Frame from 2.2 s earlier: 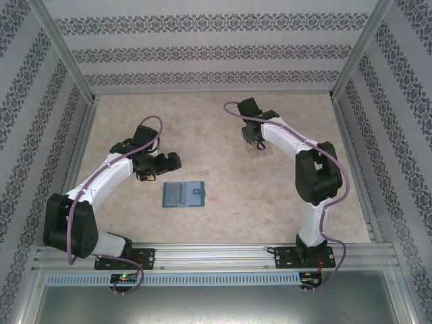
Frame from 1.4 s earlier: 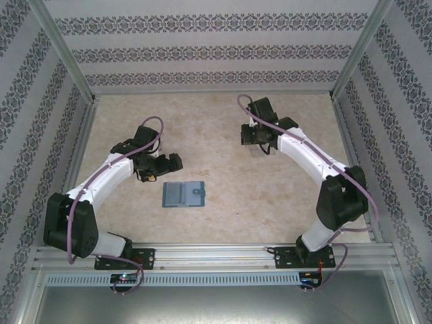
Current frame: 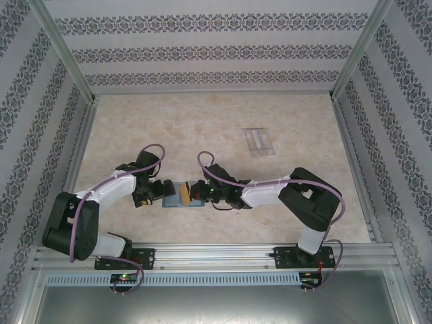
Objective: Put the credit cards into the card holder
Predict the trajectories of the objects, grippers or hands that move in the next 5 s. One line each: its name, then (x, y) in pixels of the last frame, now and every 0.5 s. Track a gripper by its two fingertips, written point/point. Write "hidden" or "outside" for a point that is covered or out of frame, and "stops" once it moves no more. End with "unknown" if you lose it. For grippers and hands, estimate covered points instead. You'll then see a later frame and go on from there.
orange credit card: (185, 194) (181, 194) (178, 192) (176, 192) (174, 195) (173, 195) (173, 196) (175, 196) (175, 196) (173, 199) (172, 199)
robot's left gripper: (149, 202)/(171, 195) (157, 199)/(170, 195) (161, 198)/(171, 195) (164, 198)/(174, 195) (161, 194)/(170, 190) (159, 200)/(167, 197) (161, 199)/(167, 196) (156, 193)/(162, 190) (157, 198)/(162, 195) stops
robot's right gripper: (191, 193)/(191, 193) (187, 193)/(187, 193) (185, 191)/(185, 191) (179, 193)/(179, 193) (180, 192)/(186, 195) (178, 192)/(185, 194) (173, 195)/(179, 196) (175, 191)/(184, 191) (174, 190)/(183, 189) (171, 195)/(179, 193) (171, 197)/(178, 194)

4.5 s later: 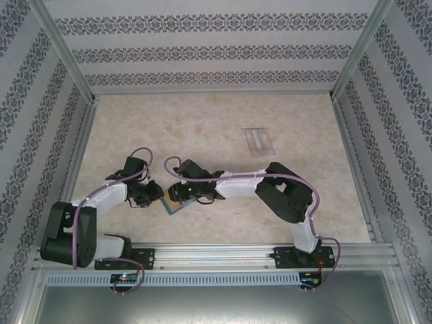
robot's left gripper: (159, 198)/(162, 196) (157, 197)/(164, 193) (155, 195)/(164, 190) (157, 198)/(167, 192) (158, 204)/(167, 198) (161, 202)/(169, 196) (162, 198)/(170, 193) stops
robot's right gripper: (171, 195)/(179, 193) (171, 197)/(178, 194) (172, 191)/(181, 188) (194, 182)/(206, 178) (198, 180)/(209, 176) (193, 198)/(204, 194) (189, 198)/(201, 195) (188, 202)/(199, 198) (179, 201)/(190, 198) (171, 195)/(182, 191) (192, 193)/(204, 191)

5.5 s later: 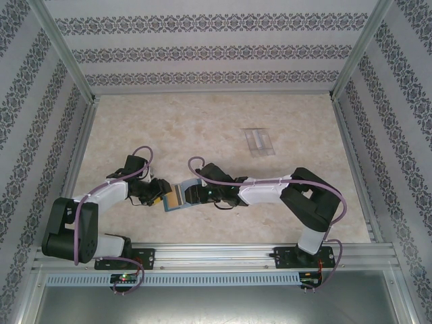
blue credit card: hidden hidden hidden hidden hidden hidden (252, 142) (250, 142) (248, 142) (250, 141) (235, 157)
clear plastic card stand: (259, 142) (259, 142) (259, 142) (259, 142) (258, 143) (255, 144) (252, 144) (250, 144) (248, 144) stops
robot's left gripper: (163, 198)/(171, 192) (147, 172)/(158, 164) (152, 189)/(161, 181) (156, 195)/(167, 189) (156, 198)/(167, 193) (156, 198)/(167, 193) (156, 198)/(168, 193) (156, 199)/(168, 194) (156, 198)/(168, 193) (156, 198)/(168, 193) (151, 195)/(166, 189)
robot's right gripper: (187, 196)/(198, 195) (166, 200)/(176, 198) (165, 199)/(175, 196) (214, 145)/(230, 143) (253, 133)/(271, 135) (250, 132)/(265, 135) (240, 138)/(252, 141) (241, 138)/(249, 141) (246, 139)/(248, 140) (253, 138)/(254, 138) (252, 142)/(252, 142)

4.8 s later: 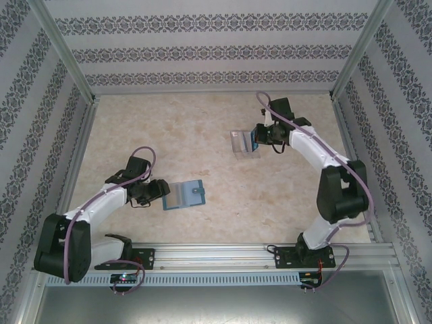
blue credit card: (254, 140) (205, 184) (188, 191) (187, 193) (184, 194) (182, 194) (179, 194) (175, 194) (172, 194) (170, 194) (169, 194)
robot's left gripper: (155, 197)/(167, 192) (151, 195)/(166, 189) (156, 203)/(168, 198) (158, 204)/(168, 199) (158, 204)/(167, 200) (158, 204)/(165, 201) (156, 203)/(165, 198) (151, 199)/(162, 193) (156, 199)/(162, 195) (155, 196)/(163, 192) (154, 199)/(161, 195)
robot's right gripper: (257, 138)/(257, 138) (210, 180)/(210, 180) (192, 190)/(192, 190) (193, 191)/(193, 191) (193, 193)/(193, 193) (187, 193)/(187, 193) (184, 193)/(184, 193) (180, 193)/(180, 193) (177, 192)/(177, 193) (174, 192)/(174, 193) (174, 193)/(178, 194)

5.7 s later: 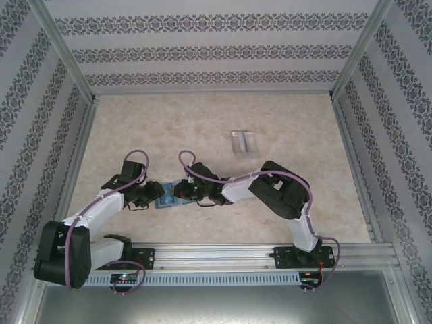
robot's left gripper: (154, 197)/(162, 193) (154, 198)/(162, 193) (153, 196)/(162, 191) (153, 199)/(163, 192) (153, 199)/(163, 192) (153, 200)/(163, 192) (154, 200)/(163, 193) (156, 194)/(165, 187) (164, 186)/(171, 179) (167, 188)/(175, 181) (159, 187)/(169, 180)
robot's right gripper: (174, 193)/(174, 193) (173, 193)/(173, 193) (173, 192)/(178, 193) (180, 188)/(187, 187) (183, 184)/(196, 179) (187, 190)/(200, 187) (187, 189)/(196, 187) (189, 188)/(191, 188) (181, 191)/(184, 191) (183, 191)/(188, 191) (185, 194)/(191, 184)

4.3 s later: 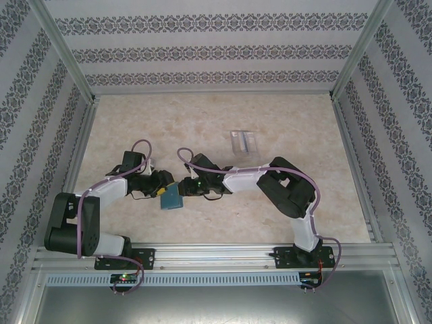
robot's left gripper: (167, 188)/(175, 182) (163, 187)/(172, 180) (157, 189)/(167, 182) (156, 193)/(166, 186) (156, 194)/(166, 187) (157, 197)/(167, 190) (157, 197)/(167, 191) (158, 198)/(168, 191) (164, 194)/(173, 188) (172, 193)/(178, 191) (178, 195)/(184, 193)
robot's right gripper: (180, 191)/(185, 191) (186, 188)/(193, 183) (185, 197)/(187, 185) (180, 196)/(180, 189) (181, 194)/(181, 193) (184, 192)/(184, 192) (182, 192)/(182, 192) (182, 202)/(183, 197) (181, 200)/(184, 194) (187, 187)/(193, 178) (190, 183)/(197, 174)

